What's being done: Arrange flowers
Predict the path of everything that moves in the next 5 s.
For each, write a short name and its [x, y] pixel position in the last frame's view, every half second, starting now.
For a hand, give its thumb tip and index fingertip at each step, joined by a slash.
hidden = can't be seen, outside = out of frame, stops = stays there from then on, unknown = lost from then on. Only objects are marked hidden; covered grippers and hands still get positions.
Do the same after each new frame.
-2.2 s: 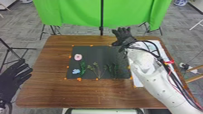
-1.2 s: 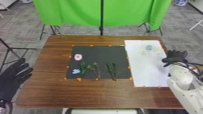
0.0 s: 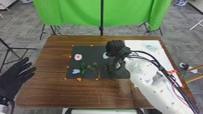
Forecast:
light blue flower: [107, 55] [88, 61] [88, 62] [92, 65] stops
small white flower: [144, 52] [144, 52] [144, 52] [144, 52] [144, 52] hidden [144, 52] [127, 55] [111, 58] [102, 61] [102, 63]
left hand: [34, 74]/[36, 68] [36, 73]/[37, 68] [37, 72]/[39, 67] [38, 72]/[39, 67] [37, 73]/[38, 68] stops
right hand: [109, 56]/[107, 54] [90, 62]/[88, 59] [91, 63]/[88, 61] [93, 58]/[90, 51] [111, 49]/[109, 41] [138, 52]/[136, 46] [143, 60]/[142, 54] [128, 59]/[126, 56] [112, 60]/[110, 57] [104, 63]/[102, 59] [103, 64]/[101, 59]

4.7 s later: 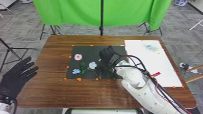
small white flower: [102, 61] [102, 64] [102, 67] stops
large white ruffled flower: [157, 51] [157, 51] [157, 51] [157, 51] [153, 51] [134, 50] [113, 53] [111, 57] [111, 59] stops
right hand: [103, 63]/[102, 59] [102, 65]/[101, 60] [123, 51]/[123, 40] [147, 52]/[147, 46] [154, 56]/[153, 51] [137, 56]/[135, 51] [118, 58]/[115, 54] [115, 59]/[112, 57] [114, 56]/[113, 52] [123, 53]/[123, 44] [142, 52]/[143, 41]

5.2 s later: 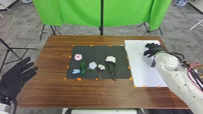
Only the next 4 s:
pale teal flower: [149, 48] hidden [129, 57] [119, 67] stops
left hand: [36, 73]/[37, 68] [36, 73]/[37, 68] [36, 73]/[37, 68] [36, 73]/[38, 67] [36, 70]/[37, 65] [35, 68]/[36, 63] [36, 66]/[36, 60] [40, 66]/[38, 59] [44, 65]/[41, 58]
right hand: [144, 54]/[146, 46] [148, 56]/[147, 52] [131, 59]/[128, 56] [121, 69]/[118, 66] [123, 63]/[121, 56] [125, 57]/[124, 46] [141, 53]/[139, 41] [143, 57]/[150, 41] [141, 56]/[147, 41]

